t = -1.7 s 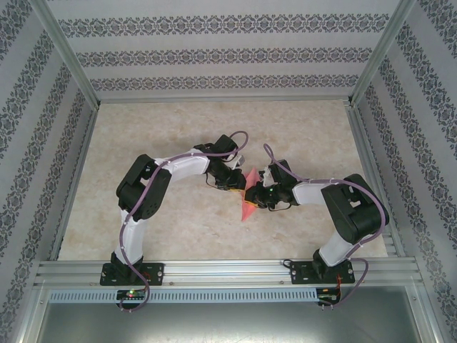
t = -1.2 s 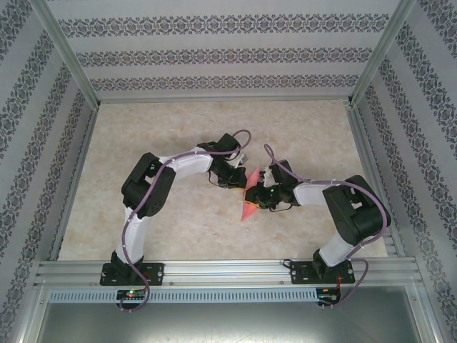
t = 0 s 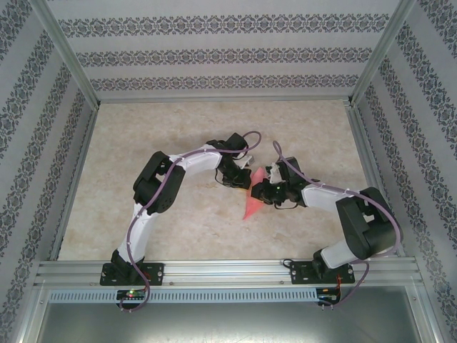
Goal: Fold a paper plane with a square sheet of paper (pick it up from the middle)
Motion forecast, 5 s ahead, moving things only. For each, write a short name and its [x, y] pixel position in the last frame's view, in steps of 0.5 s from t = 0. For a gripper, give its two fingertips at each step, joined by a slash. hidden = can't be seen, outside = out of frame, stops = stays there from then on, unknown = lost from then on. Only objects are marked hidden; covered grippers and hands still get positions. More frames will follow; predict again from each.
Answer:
robot's left gripper: [246, 190]/[248, 190] [246, 190]/[248, 190] [246, 190]/[248, 190] [246, 190]/[250, 190] [243, 193]/[250, 194] [247, 204]/[254, 205] [249, 205]/[254, 206] [247, 207]/[251, 207] stops
robot's right gripper: [250, 195]/[252, 196] [256, 188]/[258, 189] [256, 184]/[258, 185] [259, 186]/[260, 187] [259, 186]/[260, 186] [259, 186]/[260, 186] [260, 185]/[261, 186] [261, 185]/[262, 185] [262, 186]/[262, 186] [262, 181]/[263, 182] [262, 185]/[262, 186]

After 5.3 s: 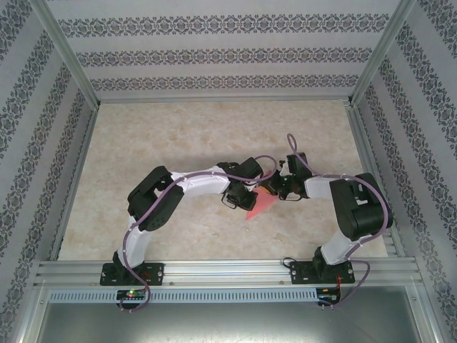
robot's left gripper: [247, 207]/[250, 208] [247, 208]/[249, 209] [246, 208]/[249, 210] [247, 207]/[249, 209] [247, 205]/[251, 208] [252, 203]/[255, 204] [251, 211]/[252, 212] [251, 212]/[252, 213] [249, 214]/[250, 214] [245, 217]/[246, 217] [244, 217]/[245, 217]
robot's right gripper: [260, 185]/[260, 185] [263, 181]/[263, 182] [263, 183]/[263, 183] [258, 195]/[258, 195] stops

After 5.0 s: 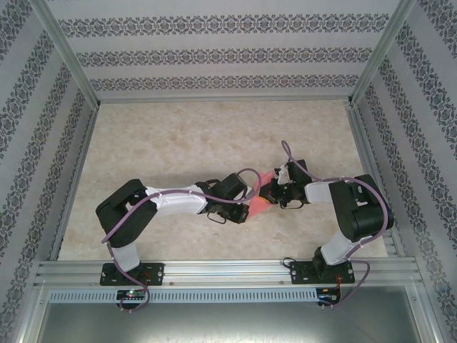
pink folded paper: [263, 194] [263, 195] [264, 196] [266, 196] [268, 197] [270, 196] [270, 197] [266, 198] [265, 199] [263, 201] [262, 204]
robot's left gripper: [244, 217]/[245, 218] [255, 210]/[256, 210] [253, 209]/[254, 210] [254, 209]/[254, 209] [254, 209]/[254, 210] [253, 212]/[253, 212] [253, 212]/[254, 212] [253, 212]/[253, 212] [249, 215]/[249, 216] [243, 220]/[243, 221] [239, 227]/[240, 227]
robot's right gripper: [259, 196]/[259, 196] [259, 196]/[259, 196] [261, 196]/[261, 196] [271, 188]/[271, 189] [274, 184]/[274, 184] [283, 174]/[284, 174] [280, 167]/[281, 168] [272, 187]/[272, 187] [273, 187]/[273, 187] [272, 188]/[272, 188] [278, 181]/[278, 182]

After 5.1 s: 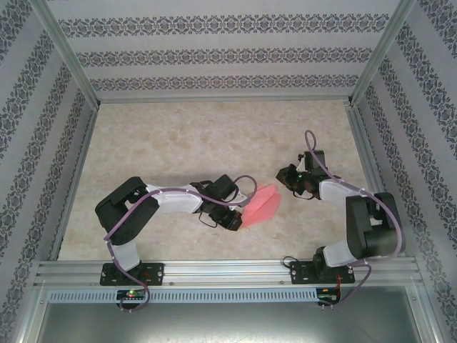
pink folded paper: [261, 205] [260, 207] [258, 209] [258, 209] [258, 209] [260, 197] [263, 177] [266, 158] [268, 156] [267, 156] [264, 159]
robot's left gripper: [238, 228]/[239, 228] [237, 225]/[241, 227] [241, 208]/[248, 212] [243, 211]/[248, 213] [249, 211]/[249, 211] [250, 200]/[251, 200] [252, 177]/[253, 177] [258, 164]/[258, 164] [258, 165]/[258, 164] [253, 170]/[259, 167] [244, 171]/[254, 167]
robot's right gripper: [277, 177]/[279, 179] [266, 188]/[272, 193] [266, 196]/[273, 202] [266, 196]/[274, 202] [265, 197]/[274, 204] [267, 188]/[276, 198] [268, 183]/[274, 198] [266, 176]/[267, 187] [265, 171]/[265, 173] [268, 172]/[268, 172] [269, 177]/[269, 177]

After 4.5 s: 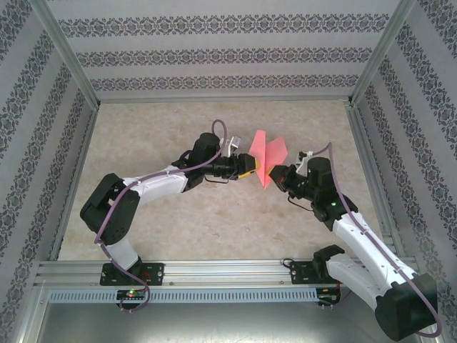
pink folded paper: [267, 156] [264, 159] [261, 161] [248, 173] [236, 182] [226, 189] [224, 177] [224, 177] [224, 176] [228, 172] [240, 172]
robot's left gripper: [253, 170]/[259, 166] [244, 171]/[254, 167] [243, 175]/[254, 170] [216, 166]/[227, 161] [192, 174]/[204, 166] [182, 176]/[194, 168] [184, 184]/[194, 175] [207, 188]/[217, 179] [220, 184]/[227, 178] [224, 178]/[229, 174] [215, 177]/[226, 170]
robot's right gripper: [268, 172]/[268, 172] [269, 177]/[269, 177] [267, 178]/[267, 178] [265, 186]/[265, 186] [243, 195]/[243, 195] [231, 207]/[231, 207] [241, 192]/[241, 192] [238, 191]/[238, 191] [236, 190]/[236, 190] [236, 190]/[236, 190] [253, 188]/[253, 188]

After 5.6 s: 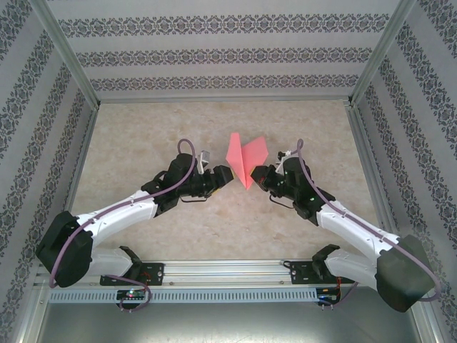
pink folded paper: [246, 158] [248, 149] [248, 145] [248, 144] [246, 146] [243, 146] [229, 142] [212, 143] [226, 169] [238, 184] [243, 188]
robot's left gripper: [224, 184]/[235, 177] [234, 178]/[242, 169] [242, 170]/[246, 163] [245, 164]/[247, 161] [245, 164]/[246, 161] [243, 165]/[244, 164] [232, 163]/[233, 162] [194, 162]/[195, 162] [210, 185]/[210, 186] [230, 206]/[233, 211] [237, 211]/[244, 224]
robot's right gripper: [250, 173]/[250, 173] [248, 165]/[248, 165] [247, 162]/[247, 162] [247, 160]/[247, 160] [247, 161]/[247, 161] [245, 162]/[245, 163] [251, 163]/[254, 170] [257, 159]/[268, 165] [272, 157]/[283, 165] [270, 159]/[279, 166] [263, 173]/[269, 178]

